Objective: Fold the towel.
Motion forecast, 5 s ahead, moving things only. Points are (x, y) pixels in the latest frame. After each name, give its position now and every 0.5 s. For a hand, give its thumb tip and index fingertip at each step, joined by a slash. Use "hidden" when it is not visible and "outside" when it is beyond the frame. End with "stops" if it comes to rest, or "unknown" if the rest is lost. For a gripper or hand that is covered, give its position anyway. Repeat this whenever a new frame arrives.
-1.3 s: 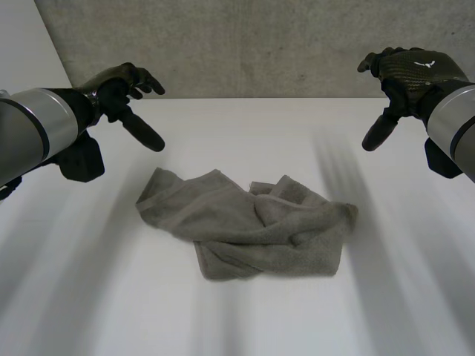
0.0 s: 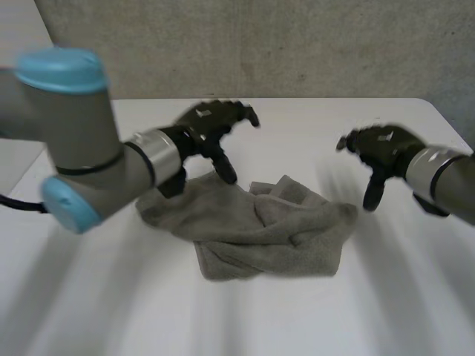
gray towel: (252, 225) (252, 225) (252, 226) (255, 228) (265, 102) (280, 161) (285, 188) (296, 192) (303, 194) (295, 197) (283, 200)
left hand: (232, 181)/(257, 125) (240, 198)/(259, 159) (249, 215)/(262, 193) (245, 230)/(260, 210) outside (199, 194)/(206, 182) (195, 213)/(202, 201) (208, 234)/(216, 216) (212, 241)/(220, 223) (190, 231)/(197, 215) (162, 218)/(168, 204)
right hand: (369, 208)/(338, 148) (350, 219)/(329, 179) (332, 230)/(319, 209) (333, 236)/(321, 210) outside (319, 225)/(291, 193) (342, 236)/(316, 204) (366, 232)/(345, 203) (379, 224)/(363, 199) (376, 235)/(360, 208) (371, 251)/(353, 220)

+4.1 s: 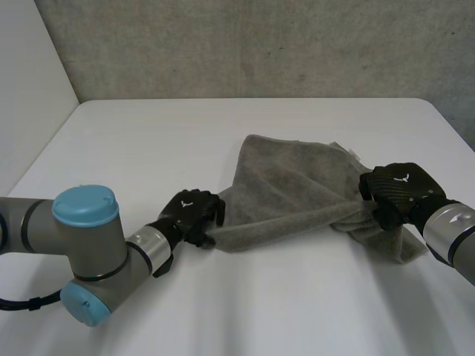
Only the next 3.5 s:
gray towel: (304, 194) (292, 198) (280, 201) (258, 179) (228, 118) (236, 60) (233, 150) (232, 177)
left hand: (212, 242)/(220, 224) (184, 228)/(191, 213) (157, 215)/(162, 202) (115, 145)/(118, 133) (65, 21)/(65, 9) outside (110, 200)/(114, 191) (84, 152)/(88, 142)
right hand: (381, 222)/(366, 198) (375, 238)/(358, 210) (370, 254)/(351, 223) (378, 195)/(359, 163) (399, 56)/(383, 28) outside (342, 216)/(324, 199) (368, 179)/(352, 163)

